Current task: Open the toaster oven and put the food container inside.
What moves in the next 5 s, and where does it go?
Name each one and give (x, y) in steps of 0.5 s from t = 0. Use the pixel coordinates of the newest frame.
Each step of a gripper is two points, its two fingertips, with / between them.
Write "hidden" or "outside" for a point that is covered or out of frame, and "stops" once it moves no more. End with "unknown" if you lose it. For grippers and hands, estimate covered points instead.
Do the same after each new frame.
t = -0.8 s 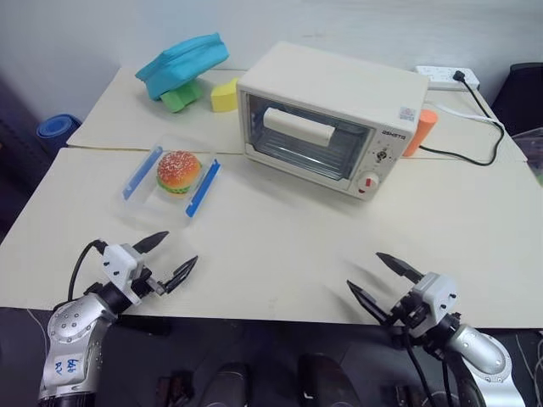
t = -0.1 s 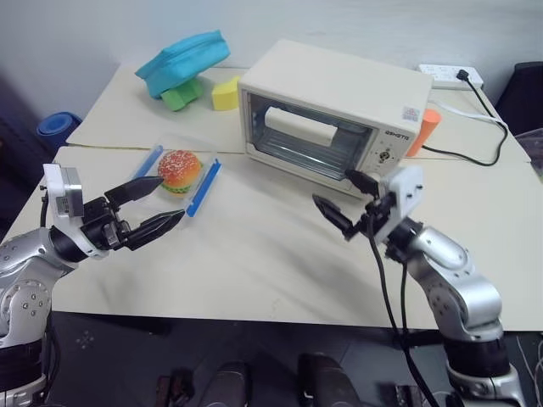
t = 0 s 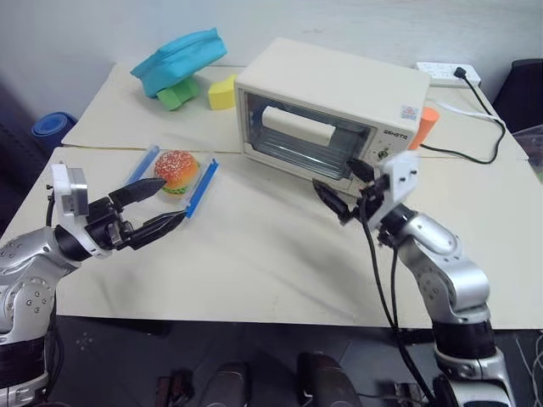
toaster oven glass door: (302, 140) (295, 147) (289, 163) (290, 177) (286, 190) (282, 195) (283, 195) (290, 195) stops
clear food container with burger: (170, 180) (169, 180) (172, 180) (175, 179) (174, 179) (171, 180) (172, 179) (178, 178) (174, 178) (170, 177) (174, 162)
left gripper: (166, 181)/(187, 212) (169, 168)/(192, 197) (181, 135)/(197, 149) (220, 141)/(226, 147) (243, 169)/(244, 172) (232, 175)/(240, 185) (128, 208)/(154, 217) (43, 245)/(80, 247) (81, 226)/(104, 229) (120, 207)/(129, 211) (139, 175)/(142, 179)
right gripper: (347, 161)/(312, 180) (324, 165)/(289, 188) (308, 186)/(279, 216) (322, 213)/(297, 244) (360, 236)/(333, 268) (374, 227)/(347, 260) (355, 216)/(333, 253) (337, 219)/(321, 260) (341, 224)/(323, 265) (344, 229)/(326, 270) (351, 232)/(330, 272)

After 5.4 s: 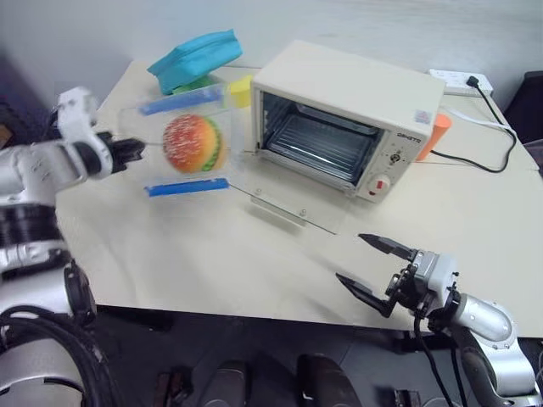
toaster oven glass door: (293, 193) (289, 196) (284, 198) (280, 196) (289, 198) (286, 198) (282, 198) (277, 198) (281, 194) (290, 177) (307, 141)
clear food container with burger: (182, 142) (255, 156) (289, 176) (287, 178) (298, 177) (303, 155) (306, 137) (301, 136) (306, 136) stops
left gripper: (143, 142)/(145, 147) (219, 138)/(220, 142) (250, 140)/(253, 144) (234, 137)/(240, 142) (243, 196)/(245, 199) (261, 168)/(264, 171) (267, 148)/(270, 152) (222, 162)/(231, 176) (210, 172)/(217, 204) (204, 171)/(214, 208) (190, 159)/(209, 190)
right gripper: (358, 235)/(335, 273) (368, 238)/(341, 275) (374, 237)/(343, 271) (361, 227)/(333, 254) (297, 226)/(296, 229) (303, 193)/(301, 195) (311, 171)/(309, 174) (326, 196)/(324, 199) (324, 219)/(323, 222) (326, 202)/(323, 206) (350, 144)/(344, 151)

